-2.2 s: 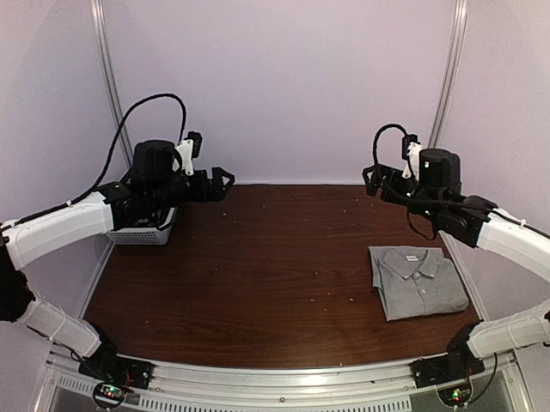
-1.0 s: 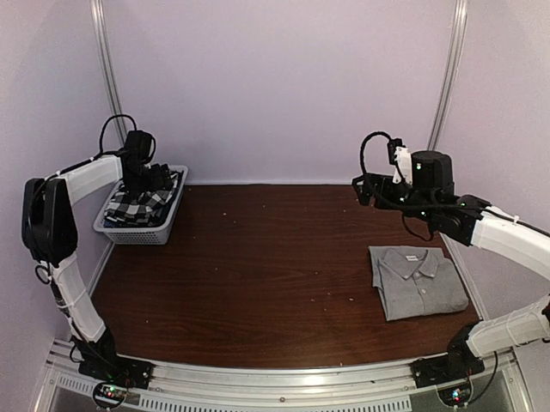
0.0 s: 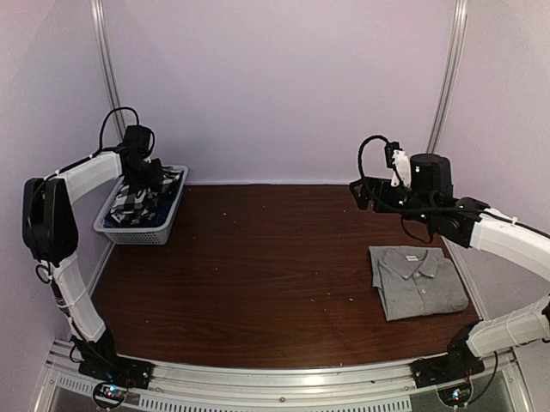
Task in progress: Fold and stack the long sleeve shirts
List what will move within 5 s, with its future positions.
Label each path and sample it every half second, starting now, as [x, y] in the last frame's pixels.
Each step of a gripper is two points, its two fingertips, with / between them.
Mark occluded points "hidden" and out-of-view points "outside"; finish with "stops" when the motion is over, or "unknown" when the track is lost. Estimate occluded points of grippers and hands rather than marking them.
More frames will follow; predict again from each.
black and white checked shirt: [140, 197] [232, 179] [294, 203] [280, 249] [279, 253] [279, 253] [279, 253] [278, 253] [272, 247] stops
robot's left gripper: [155, 181]/[156, 181] [239, 146]/[240, 146] [268, 157]/[274, 155] [246, 209]/[262, 202] [240, 249]/[256, 247] [248, 264]/[264, 265] [268, 244]/[276, 246] [273, 241]/[274, 241] [234, 177]/[244, 173] [230, 207]/[245, 203] [216, 244]/[232, 241]
robot's right gripper: [351, 186]/[381, 188] [349, 186]/[380, 188] [355, 179]/[386, 182] [328, 217]/[357, 214] [317, 245]/[341, 239] [316, 248]/[337, 242] [316, 248]/[338, 242] [317, 243]/[340, 238] [316, 239]/[339, 235] [289, 233]/[311, 228] [278, 239]/[298, 233]

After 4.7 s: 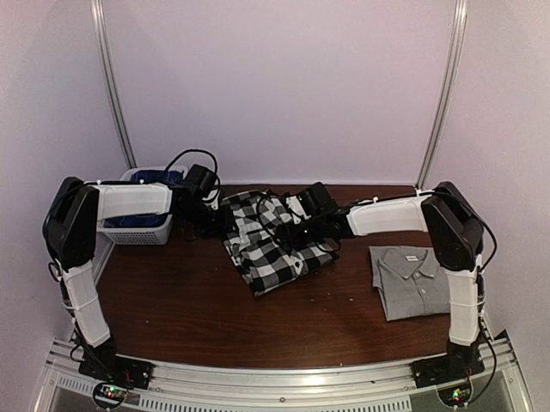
black and white checked shirt: [268, 243] [272, 243] [282, 239] [282, 244] [282, 248] [282, 249] [282, 249] [283, 253] [285, 262] [281, 273] [281, 273]
robot's left gripper: [222, 234]/[238, 230] [223, 240]/[237, 238] [242, 224]/[245, 224] [251, 211]/[252, 211] [246, 213]/[257, 211] [252, 200]/[272, 199] [276, 234]/[293, 236] [284, 247]/[284, 247] [260, 294]/[260, 294] [245, 281]/[262, 286] [243, 255]/[262, 256]
robot's right gripper: [276, 239]/[297, 233] [282, 242]/[296, 238] [299, 245]/[300, 245] [297, 290]/[298, 289] [300, 291]/[320, 277] [310, 256]/[335, 249] [306, 269]/[324, 263] [313, 282]/[317, 280] [327, 295]/[331, 293] [324, 273]/[338, 271] [308, 253]/[327, 251]

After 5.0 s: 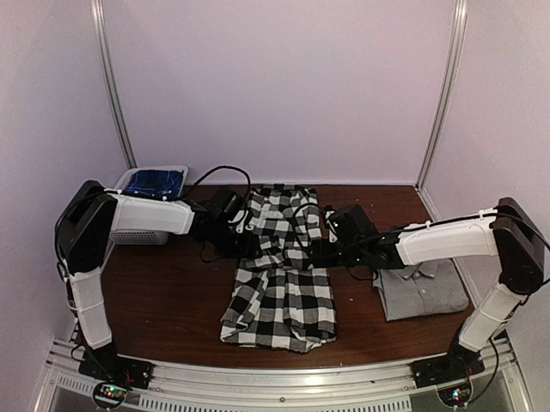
black and white checked shirt: [281, 273] [281, 273] [281, 273] [280, 272] [278, 268] [278, 257] stops
robot's left gripper: [243, 255]/[262, 256] [255, 256]/[264, 256] [257, 242]/[257, 242] [235, 217]/[236, 217] [208, 186]/[208, 186] [167, 125]/[167, 125] [153, 143]/[153, 143] [190, 180]/[192, 179] [194, 197]/[206, 195] [204, 232]/[216, 229] [203, 248]/[215, 245]
robot's right gripper: [308, 253]/[327, 251] [296, 255]/[316, 253] [290, 258]/[311, 256] [296, 258]/[305, 257] [324, 228]/[324, 228] [400, 168]/[400, 168] [421, 167]/[424, 168] [385, 182]/[403, 187] [304, 248]/[325, 243] [283, 311]/[302, 301] [306, 307]/[307, 307]

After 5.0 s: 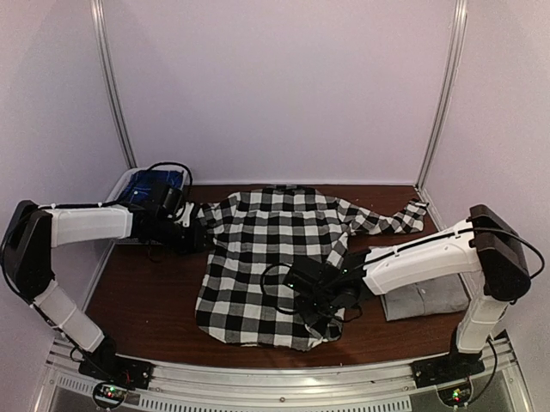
black and white checked shirt: [279, 260] [285, 260] [290, 265] [290, 265] [286, 269] [278, 276] stops
robot's left gripper: [202, 250]/[215, 247] [199, 260]/[211, 257] [192, 287]/[205, 284] [203, 321]/[215, 319] [203, 328]/[203, 328] [183, 337]/[187, 337] [193, 277]/[210, 277] [237, 233]/[253, 232] [254, 227]/[268, 225] stops
robot's right gripper: [309, 307]/[309, 307] [370, 326]/[371, 325] [353, 305]/[377, 303] [342, 295]/[365, 294] [343, 287]/[365, 287] [344, 296]/[365, 295] [354, 274]/[375, 275] [396, 214]/[414, 223] [408, 201]/[423, 209] [399, 206]/[413, 213] [406, 211]/[411, 214]

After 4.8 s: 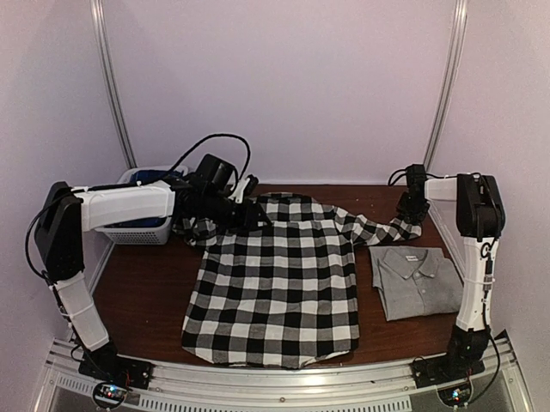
black and white checked shirt: [278, 276] [277, 276] [276, 275] [273, 277] [271, 279] [271, 279] [271, 279] [270, 279] [267, 277] stops
robot's left gripper: [257, 228]/[271, 226] [259, 228]/[272, 226] [260, 226]/[273, 224] [264, 217]/[277, 212] [268, 214]/[277, 195] [270, 221]/[277, 200] [277, 211]/[277, 211] [275, 194]/[276, 194] [246, 165]/[246, 164] [232, 162]/[233, 162] [233, 163]/[233, 162]
robot's right gripper: [404, 210]/[415, 216] [407, 212]/[408, 212] [383, 171]/[383, 171] [325, 183]/[325, 183] [297, 203]/[297, 203] [292, 215]/[292, 215] [289, 222]/[289, 222] [305, 234]/[321, 231] [343, 265]/[362, 265] [337, 293]/[355, 292] [335, 315]/[349, 314]

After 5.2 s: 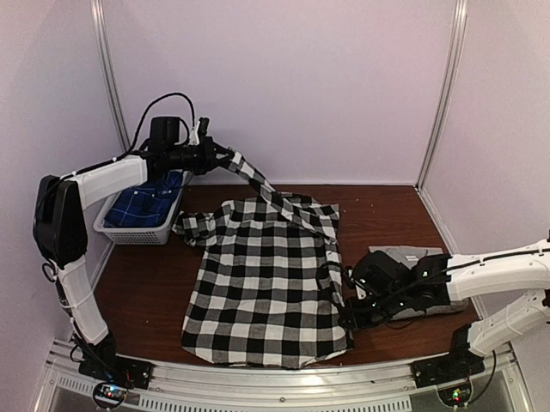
robot's left gripper: [233, 156]/[233, 156] [226, 145]/[227, 145] [213, 150]/[213, 149] [205, 139]/[205, 139] [198, 138]/[198, 137] [197, 142]/[197, 142] [201, 159]/[201, 159] [192, 161]/[193, 161] [200, 164]/[201, 164] [254, 195]/[254, 195] [297, 249]/[297, 249]
robot's right gripper: [339, 324]/[344, 323] [318, 315]/[318, 315] [305, 322]/[305, 322] [290, 318]/[290, 318] [285, 322]/[285, 322] [278, 320]/[278, 320] [274, 303]/[292, 298] [309, 214]/[324, 217] [302, 207]/[311, 210] [310, 211]/[319, 214] [334, 207]/[344, 211]

